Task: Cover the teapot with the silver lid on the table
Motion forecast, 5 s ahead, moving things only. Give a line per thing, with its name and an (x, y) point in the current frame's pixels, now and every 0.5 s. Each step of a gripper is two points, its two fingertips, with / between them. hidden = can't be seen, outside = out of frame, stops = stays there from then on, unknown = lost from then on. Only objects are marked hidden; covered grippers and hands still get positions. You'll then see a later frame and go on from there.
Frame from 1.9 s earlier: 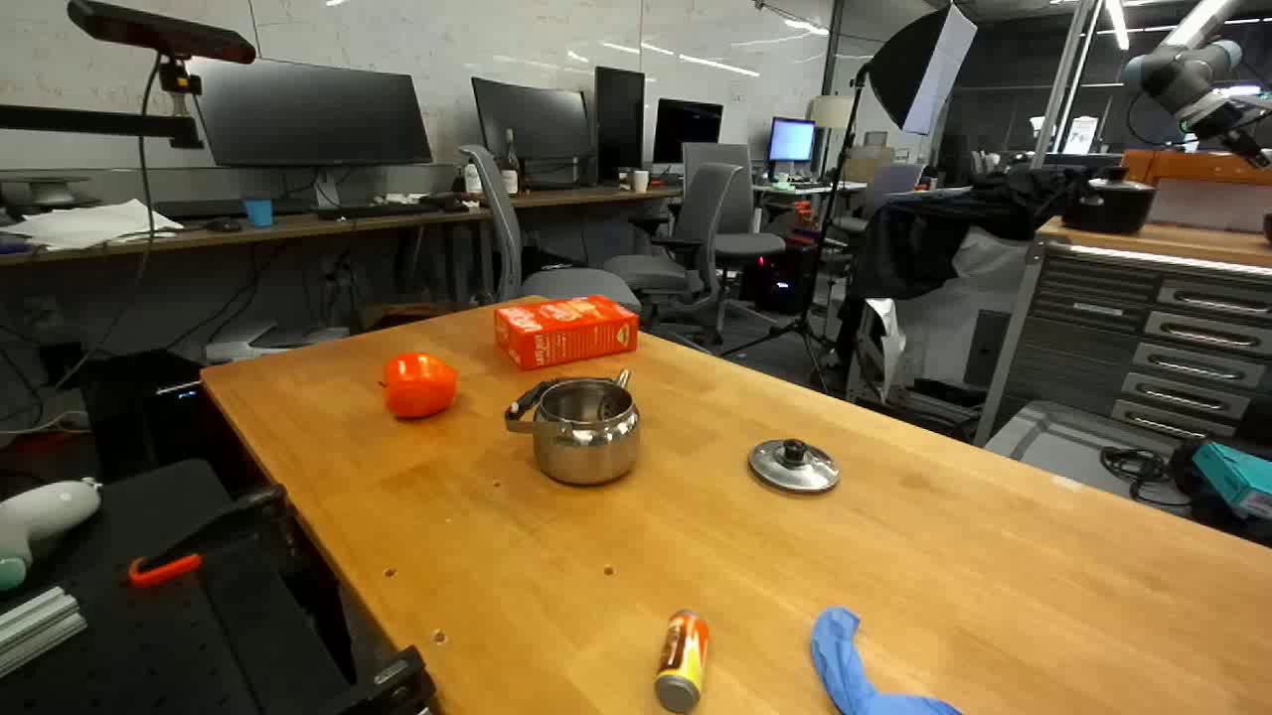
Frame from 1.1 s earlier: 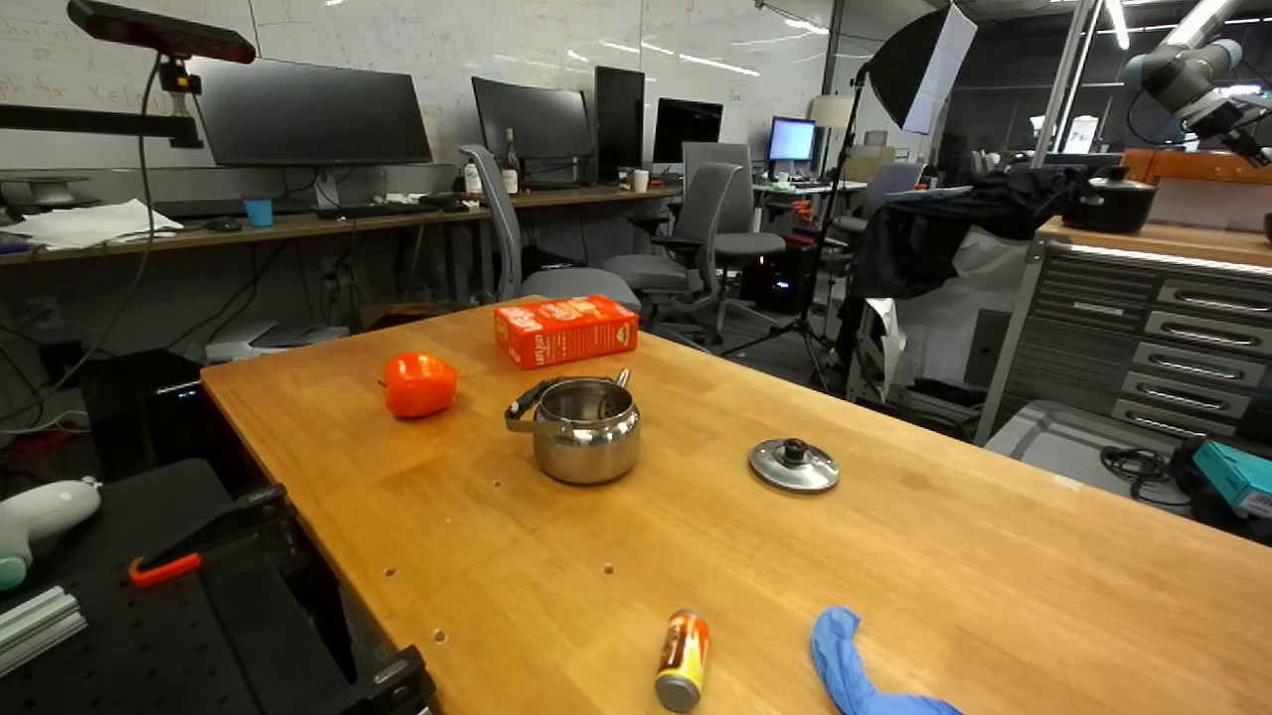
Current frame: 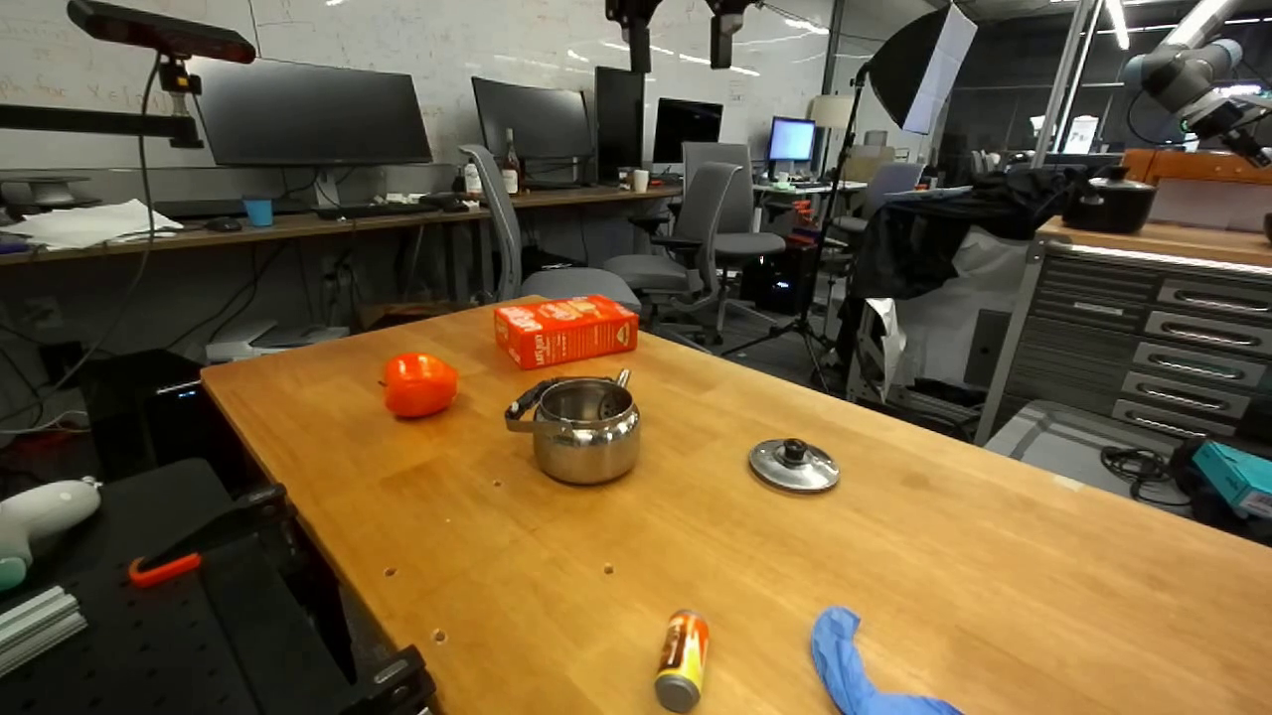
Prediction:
gripper: (723, 67)/(647, 73) (769, 118)/(696, 119) (808, 175)/(735, 171) (827, 252)/(756, 237) (838, 299)/(768, 276) (837, 334)/(769, 308) (840, 366)/(773, 338) (841, 389)/(775, 360) (833, 417)/(768, 385) (831, 436)/(766, 402) (833, 447)/(766, 414)

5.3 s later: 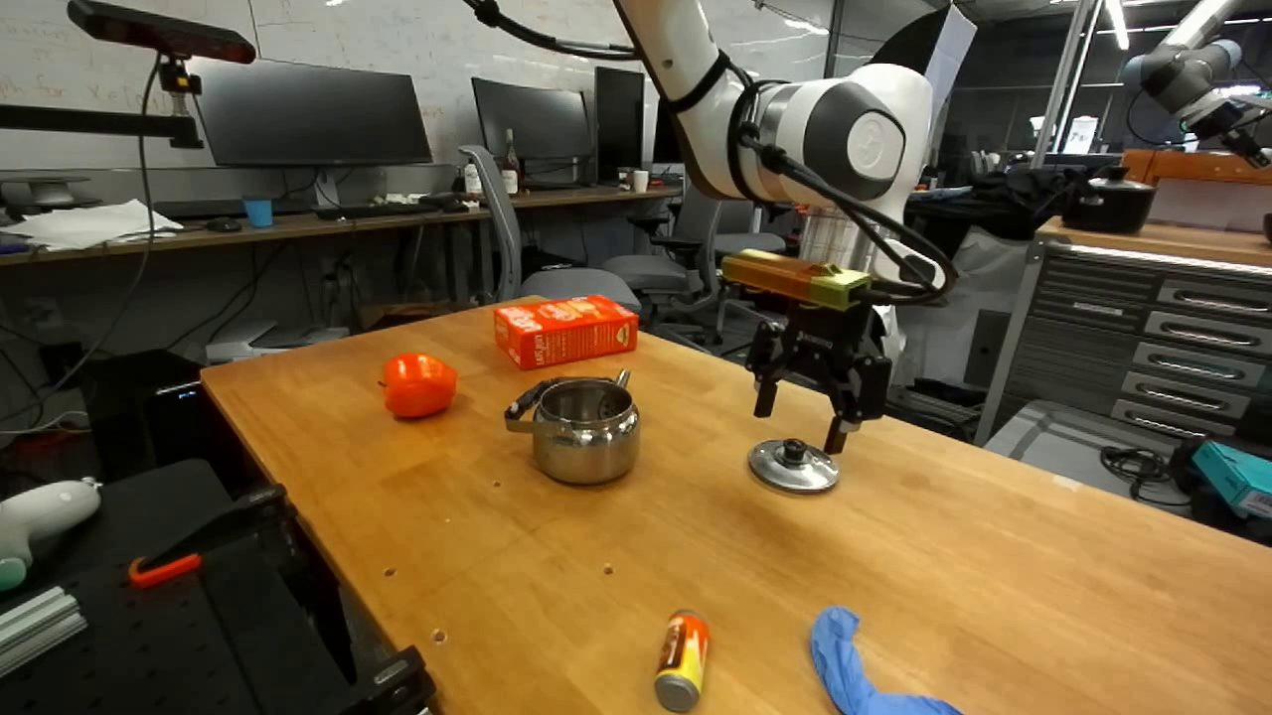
silver lid with black knob: (793, 465) (793, 465) (793, 465) (793, 465) (798, 463) (802, 462) (810, 445) (841, 396) (837, 357) (811, 338) (789, 327)
gripper: (831, 453)/(765, 420) (825, 462)/(759, 428) (827, 463)/(762, 430) (836, 461)/(771, 430) (820, 468)/(782, 450) (811, 463)/(792, 453) (820, 440)/(802, 431) (851, 391)/(831, 382) (854, 350)/(833, 342) (813, 331)/(794, 323) (800, 322)/(782, 314)

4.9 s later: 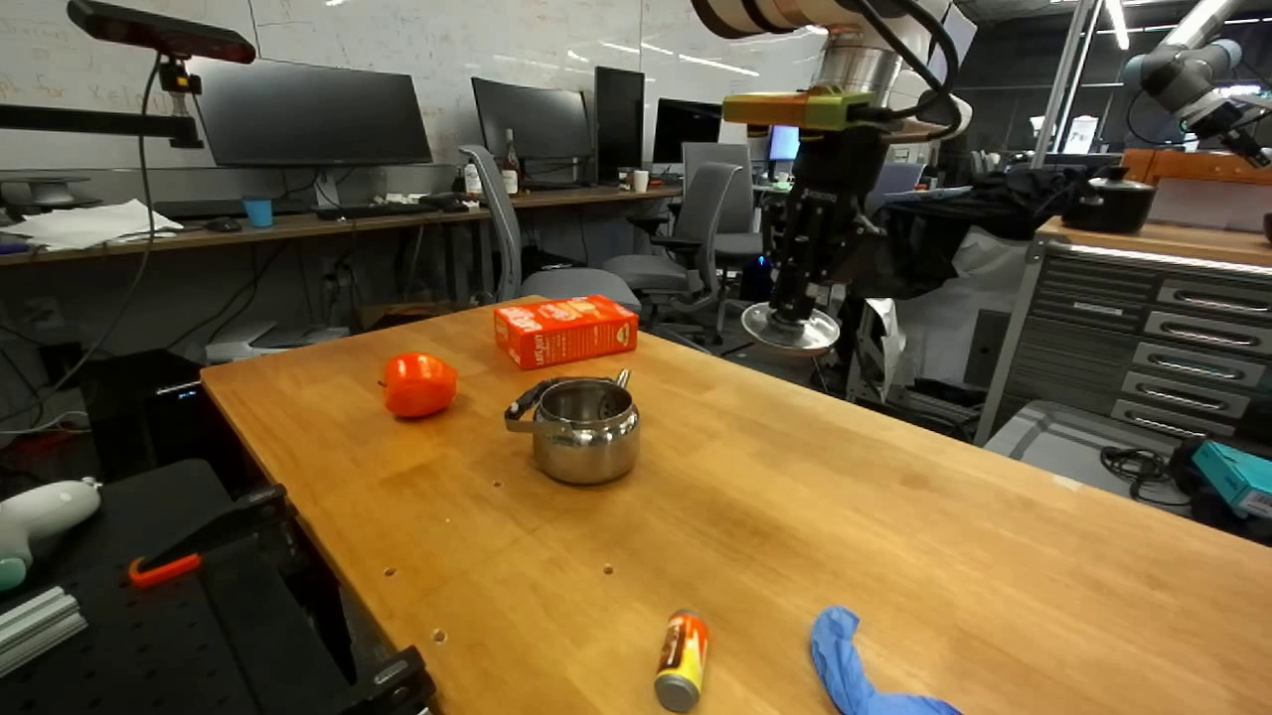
silver lid with black knob: (789, 326) (787, 329) (761, 330) (733, 330) (698, 341) (666, 351) (632, 359) (605, 361) (591, 363) (588, 371) (591, 381)
gripper: (801, 320)/(782, 312) (798, 324)/(779, 316) (780, 315)/(759, 310) (747, 311)/(724, 307) (708, 332)/(683, 331) (680, 338)/(655, 338) (647, 344)/(620, 345) (620, 347)/(594, 348) (605, 345)/(579, 346) (603, 354)/(578, 355) (606, 364)/(582, 365)

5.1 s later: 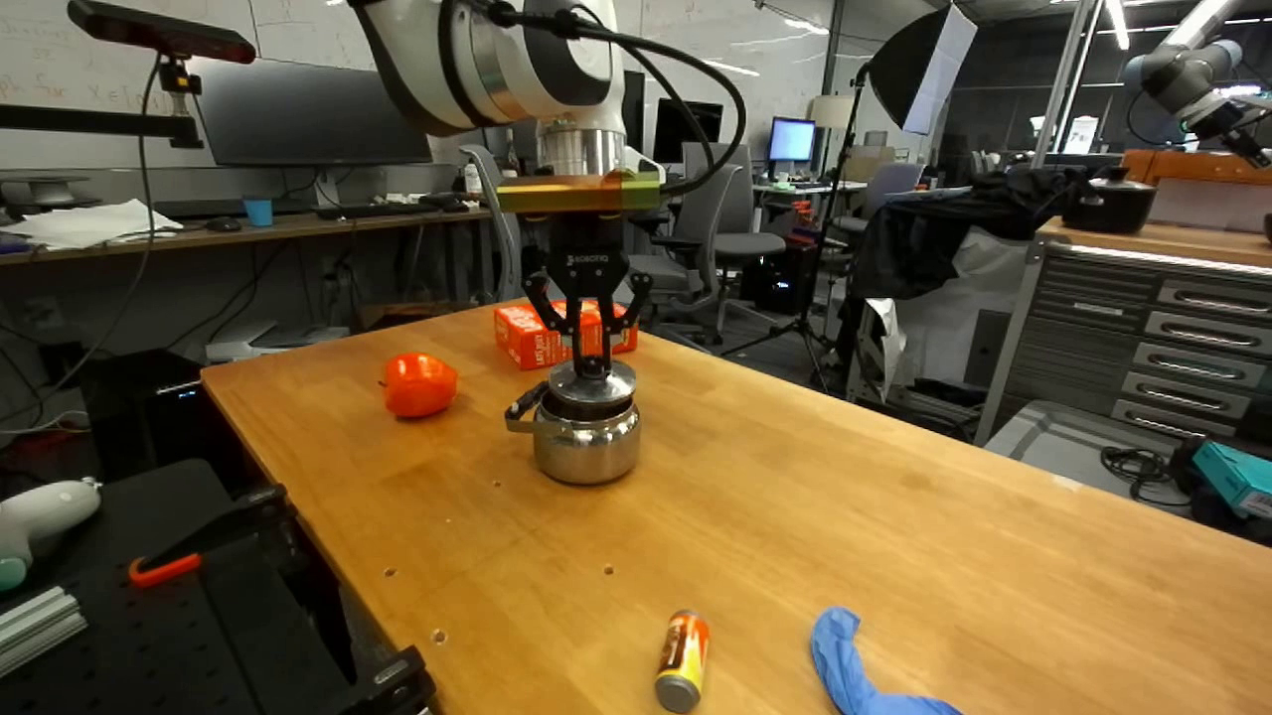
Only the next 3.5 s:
gripper: (607, 367)/(583, 368) (609, 372)/(584, 373) (607, 376)/(583, 377) (602, 388)/(577, 389) (613, 389)/(568, 392) (645, 350)/(560, 357) (652, 296)/(570, 293) (651, 264)/(576, 251)

